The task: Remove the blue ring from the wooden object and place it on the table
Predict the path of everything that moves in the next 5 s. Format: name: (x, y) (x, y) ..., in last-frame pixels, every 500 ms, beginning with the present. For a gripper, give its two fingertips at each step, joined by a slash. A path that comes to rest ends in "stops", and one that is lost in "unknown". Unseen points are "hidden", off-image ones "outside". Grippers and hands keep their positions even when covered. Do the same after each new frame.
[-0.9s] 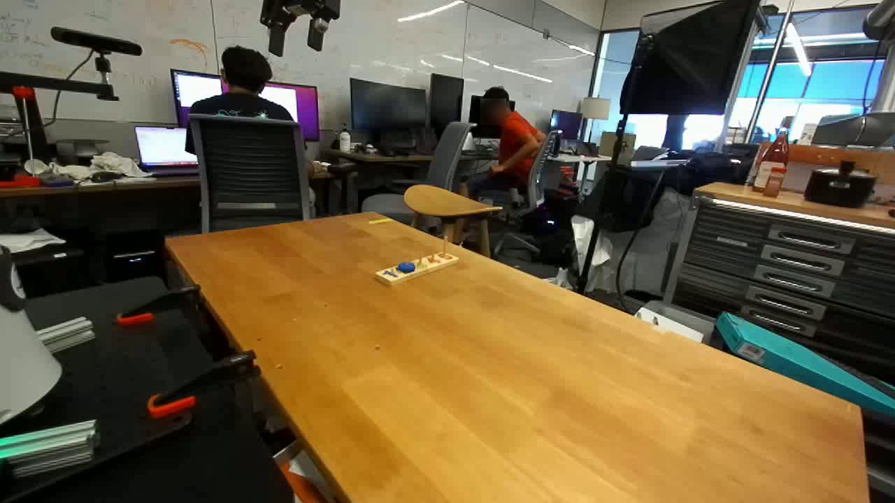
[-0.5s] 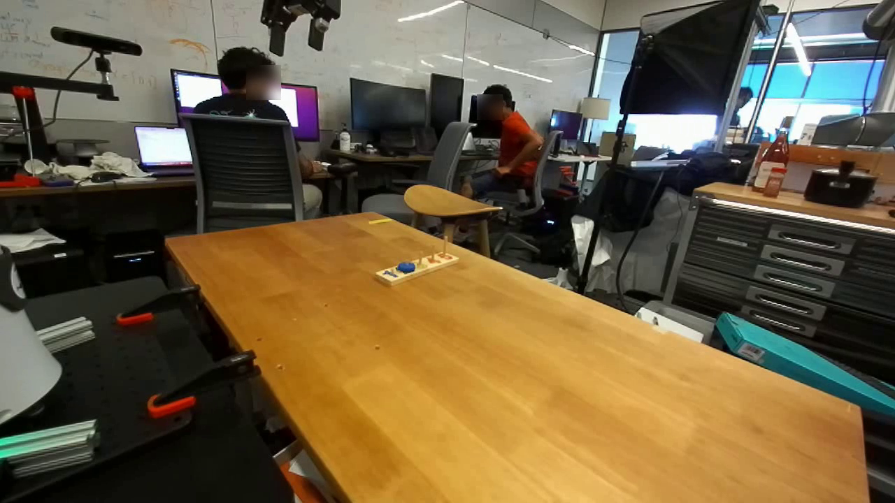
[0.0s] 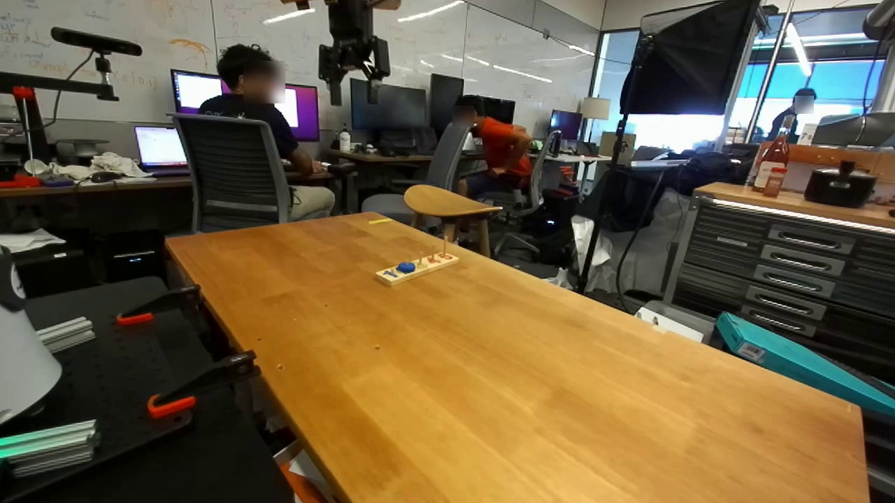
gripper: (375, 105)/(340, 107) (417, 182)/(386, 181) (422, 227)/(391, 224) (420, 246)/(389, 241) (422, 258)/(392, 253) (422, 267)/(392, 262) (420, 268)/(401, 265) (418, 259)/(411, 258) (421, 216)/(420, 216) (430, 211)/(419, 210) (429, 235)/(404, 230)

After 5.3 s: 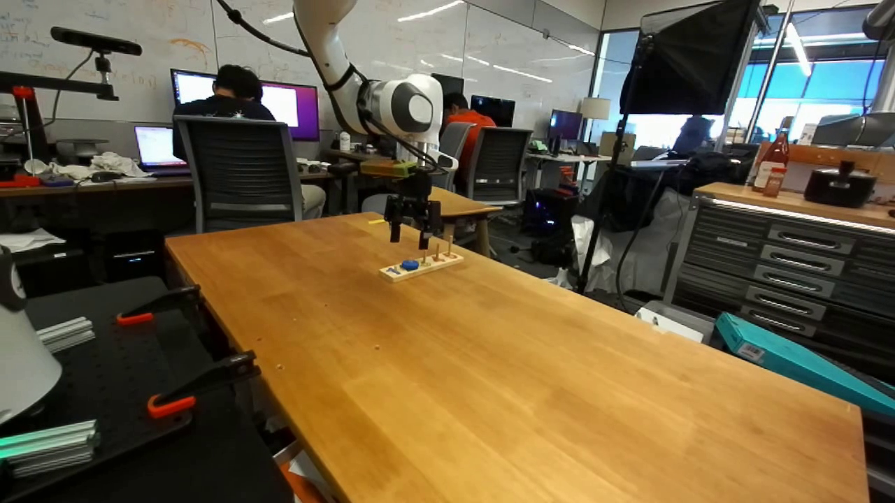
blue ring: (410, 264) (410, 264) (410, 264) (410, 264) (411, 250) (425, 245) (449, 250) (432, 289) stops
gripper: (423, 249)/(397, 242) (421, 262)/(395, 254) (422, 266)/(399, 259) (418, 266)/(406, 262) (418, 260)/(406, 256) (430, 229)/(418, 226) (458, 253)/(445, 251) (443, 289)/(429, 286) (442, 244)/(415, 239) (432, 150)/(405, 150) (417, 117)/(390, 119)

